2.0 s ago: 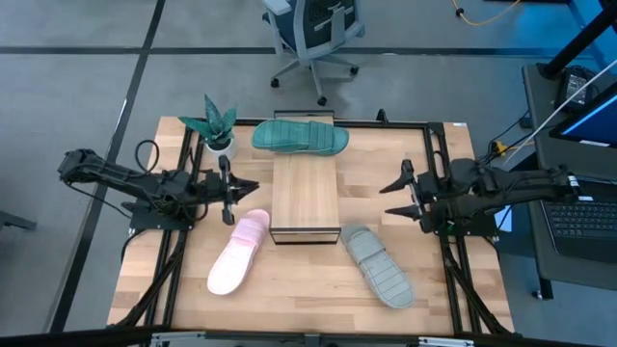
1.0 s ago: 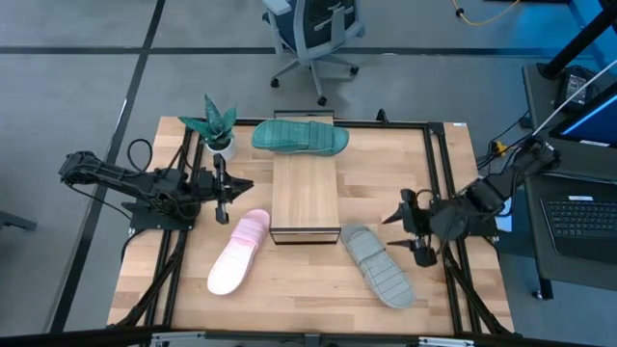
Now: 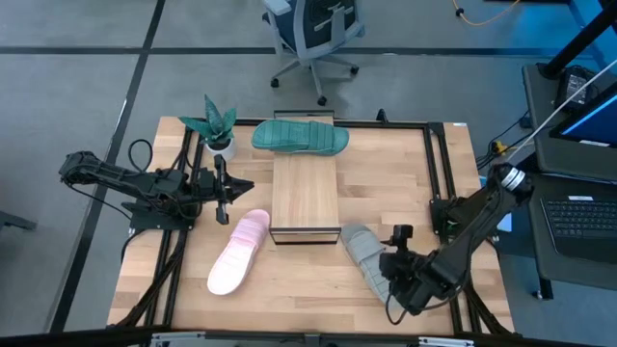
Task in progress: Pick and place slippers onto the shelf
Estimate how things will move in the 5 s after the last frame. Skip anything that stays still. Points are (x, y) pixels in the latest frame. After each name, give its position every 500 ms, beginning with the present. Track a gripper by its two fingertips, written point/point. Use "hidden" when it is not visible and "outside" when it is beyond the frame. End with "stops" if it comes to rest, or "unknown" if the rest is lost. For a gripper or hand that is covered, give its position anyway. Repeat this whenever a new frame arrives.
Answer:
grey slipper: (378, 267) (378, 267) (378, 267) (378, 267) (376, 261) (374, 255) (371, 251) (368, 247) (367, 246) (367, 244) (368, 235)
robot's right gripper: (381, 261)/(382, 243) (374, 262)/(374, 245) (371, 261)/(371, 244) (370, 256)/(370, 241) (368, 251)/(370, 235) (367, 242)/(370, 227) (362, 234)/(366, 224) (361, 232)/(363, 224) (360, 230)/(362, 226) (362, 228)/(362, 228) (367, 224)/(368, 224)

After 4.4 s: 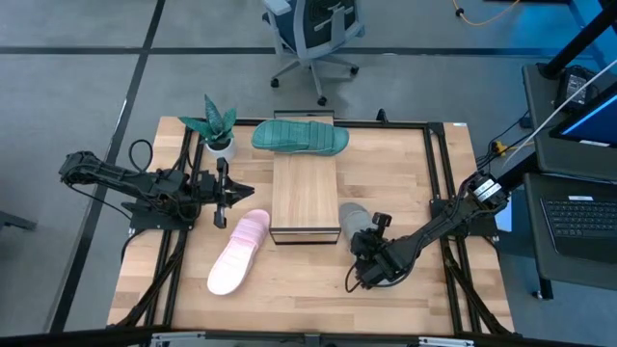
grey slipper: (367, 246) (368, 237) (368, 228) (365, 225) (360, 214) (355, 200) (349, 188) (337, 185) (328, 179) (322, 179) (316, 178)
robot's right gripper: (361, 229)/(362, 228) (366, 226)/(366, 226) (369, 220)/(370, 220) (371, 214)/(371, 214) (367, 203)/(367, 203) (366, 186)/(366, 186) (346, 179)/(346, 179) (334, 171)/(334, 171) (320, 166)/(320, 165) (312, 162)/(311, 162) (305, 168)/(305, 168)

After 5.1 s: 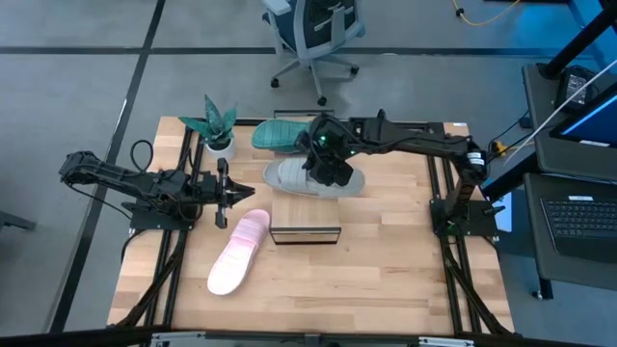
grey slipper: (314, 178) (309, 178) (304, 178) (301, 176) (299, 173) stops
robot's right gripper: (304, 168)/(304, 168) (298, 170)/(298, 170) (293, 168)/(293, 168) (288, 168)/(288, 168) (286, 165)/(285, 163) (291, 170)/(285, 162) (288, 162)/(282, 152) (304, 182)/(299, 175) (300, 199)/(296, 193) (300, 200)/(297, 196) (300, 197)/(300, 196)

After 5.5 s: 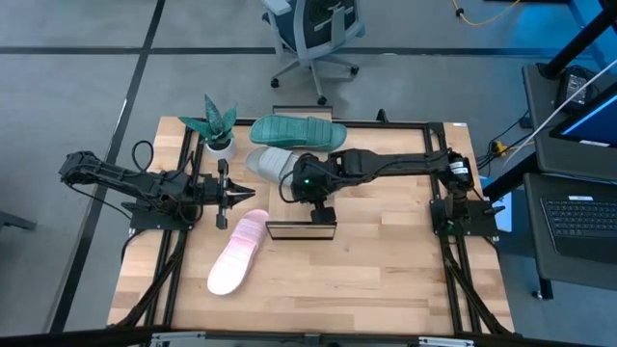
robot's right gripper: (302, 196)/(302, 196) (305, 183)/(305, 183) (307, 177)/(307, 177) (310, 174)/(310, 174) (308, 179)/(308, 179) (325, 174)/(325, 173) (345, 192)/(345, 190) (354, 200)/(354, 198) (341, 198)/(341, 197) (333, 183)/(334, 183) (335, 171)/(335, 171)

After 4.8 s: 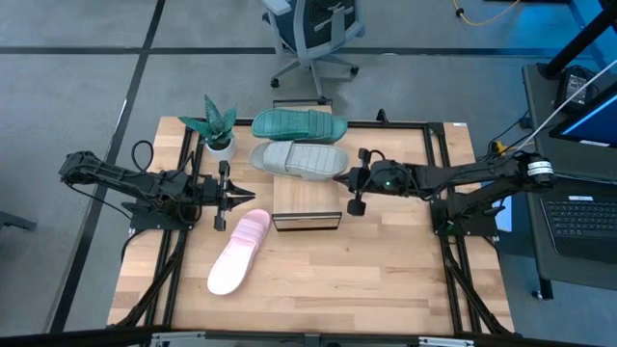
robot's left gripper: (255, 195)/(255, 196) (255, 195)/(255, 196) (255, 195)/(255, 196) (255, 188)/(255, 190) (256, 187)/(256, 189) (261, 210)/(261, 211) (253, 231)/(252, 232) (253, 232)/(253, 233) (254, 232)/(253, 237) (253, 226)/(253, 243) (251, 234)/(250, 251)
robot's right gripper: (334, 179)/(334, 179) (335, 168)/(335, 168) (337, 181)/(337, 181) (363, 205)/(363, 204) (370, 205)/(369, 203) (373, 204)/(373, 203) (373, 205)/(372, 204) stops

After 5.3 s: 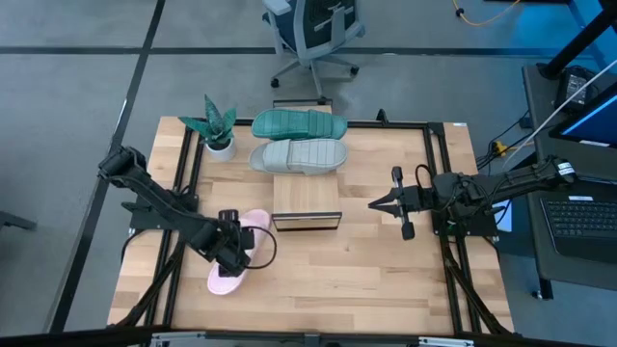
robot's left gripper: (241, 235)/(241, 252) (246, 239)/(248, 256) (246, 233)/(247, 249) (243, 225)/(245, 240) (245, 222)/(247, 236) (248, 218)/(251, 232) (248, 214)/(253, 228) (250, 214)/(254, 227) (254, 221)/(254, 222) (252, 226)/(252, 226) (249, 230)/(249, 230)

